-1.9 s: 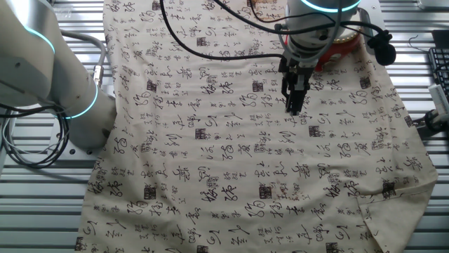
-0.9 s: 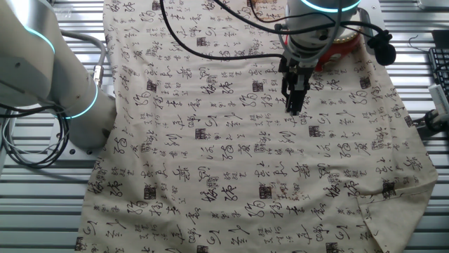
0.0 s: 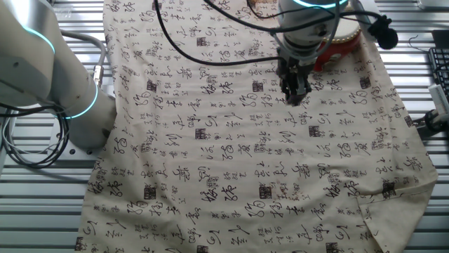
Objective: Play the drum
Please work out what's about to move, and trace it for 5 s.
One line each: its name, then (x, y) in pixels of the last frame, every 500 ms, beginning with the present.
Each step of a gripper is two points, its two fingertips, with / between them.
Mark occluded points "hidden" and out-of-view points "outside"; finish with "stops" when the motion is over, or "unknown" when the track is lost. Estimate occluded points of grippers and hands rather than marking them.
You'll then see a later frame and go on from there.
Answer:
gripper: (282, 83)/(289, 103) (285, 92)/(286, 95) (285, 93)/(285, 93) (285, 92)/(285, 92) (285, 92)/(285, 92) (285, 87)/(285, 87) (286, 74)/(286, 74) (299, 55)/(299, 55) (312, 37)/(312, 37) (321, 26)/(321, 26) (320, 28)/(320, 28)

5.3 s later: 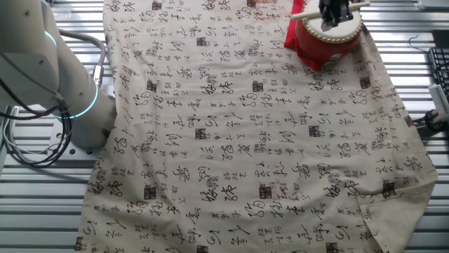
gripper: (321, 28)/(321, 28) (321, 29)/(321, 29) (321, 29)/(321, 29) (320, 29)/(320, 29) (321, 28)/(321, 28) (319, 26)/(319, 26) (316, 13)/(316, 13) (312, 9)/(312, 9) (299, 4)/(299, 4) stops

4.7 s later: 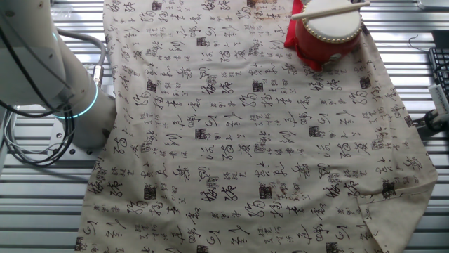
gripper: (301, 2)/(301, 2) (302, 2)/(302, 2) (301, 2)/(302, 3) outside/(306, 10) (296, 0)/(307, 15) (297, 4)/(307, 19) (296, 7)/(306, 22) (297, 9)/(305, 22) (298, 12)/(304, 22) stops

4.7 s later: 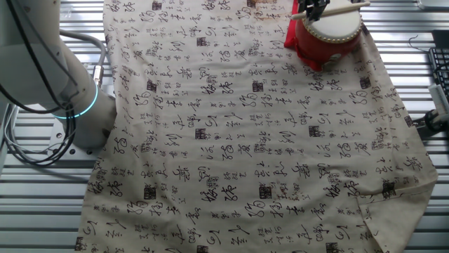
wooden drumstick: (331, 11) (331, 11) (331, 11) (331, 11) (331, 11) (331, 11) (332, 11) (332, 10) (332, 7) (326, 1) (322, 0)
gripper: (297, 13)/(303, 23) (297, 15)/(303, 25) (297, 15)/(303, 25) (296, 16)/(302, 26) (296, 16)/(302, 26) (297, 19)/(300, 24) (298, 19)/(300, 23) (298, 19)/(300, 22) (299, 15)/(300, 18) (300, 7)/(301, 10) (300, 4)/(302, 7)

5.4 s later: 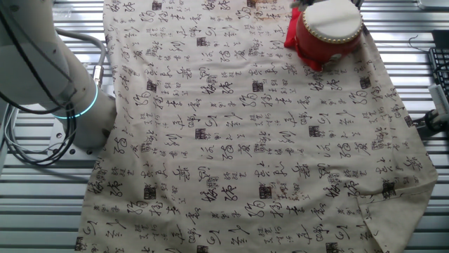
wooden drumstick: (319, 0) (314, 1) (305, 4) (305, 4) (307, 4) (307, 5) (308, 5) (308, 6) (307, 8) (307, 9) (306, 13)
gripper: (294, 7)/(295, 10) (283, 10)/(284, 13) (273, 13)/(274, 16) (273, 13)/(274, 16) (274, 12)/(276, 15) (274, 11)/(275, 15) (273, 12)/(274, 15) (274, 11)/(275, 15) (274, 14)/(276, 17) (273, 15)/(274, 19) (273, 19)/(275, 22)

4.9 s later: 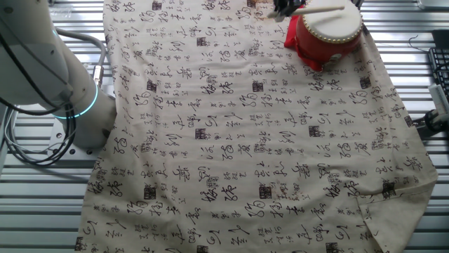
wooden drumstick: (306, 11) (307, 18) (309, 6) (309, 4) (310, 1) (312, 0) (318, 5) (322, 7) (324, 10) (325, 12) (326, 14)
gripper: (273, 17)/(274, 20) (273, 22)/(274, 25) (274, 13)/(276, 16) (274, 12)/(276, 16) (280, 9)/(282, 12) (283, 10)/(285, 13) (287, 16)/(288, 19) (289, 17)/(291, 21) (290, 20)/(292, 24) (292, 21)/(294, 24) (292, 24)/(294, 27)

